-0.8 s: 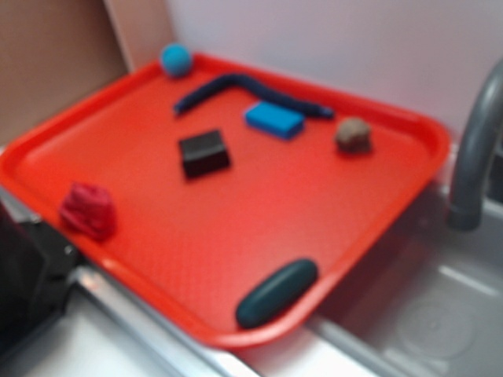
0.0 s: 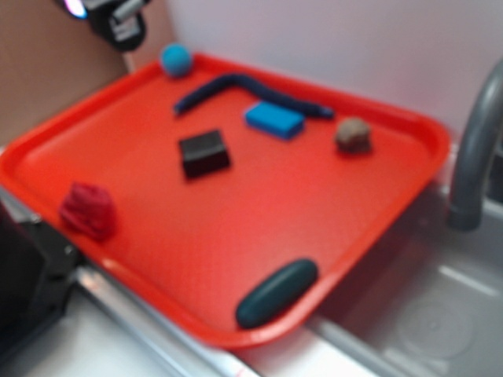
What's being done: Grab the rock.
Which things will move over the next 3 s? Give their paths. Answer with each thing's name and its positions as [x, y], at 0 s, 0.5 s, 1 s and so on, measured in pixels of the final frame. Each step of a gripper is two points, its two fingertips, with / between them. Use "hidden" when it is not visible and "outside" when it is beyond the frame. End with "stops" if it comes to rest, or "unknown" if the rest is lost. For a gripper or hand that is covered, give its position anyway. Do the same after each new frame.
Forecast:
brown rock: [353, 136] [353, 136] [353, 136] [353, 136] [351, 136] [237, 63] [168, 19]
black robot gripper: [79, 19]/[126, 50] [168, 46]/[212, 83] [256, 74]/[299, 117] [329, 104]/[370, 152] [341, 130]/[376, 170] [228, 56]/[266, 82] [160, 11]/[200, 30]

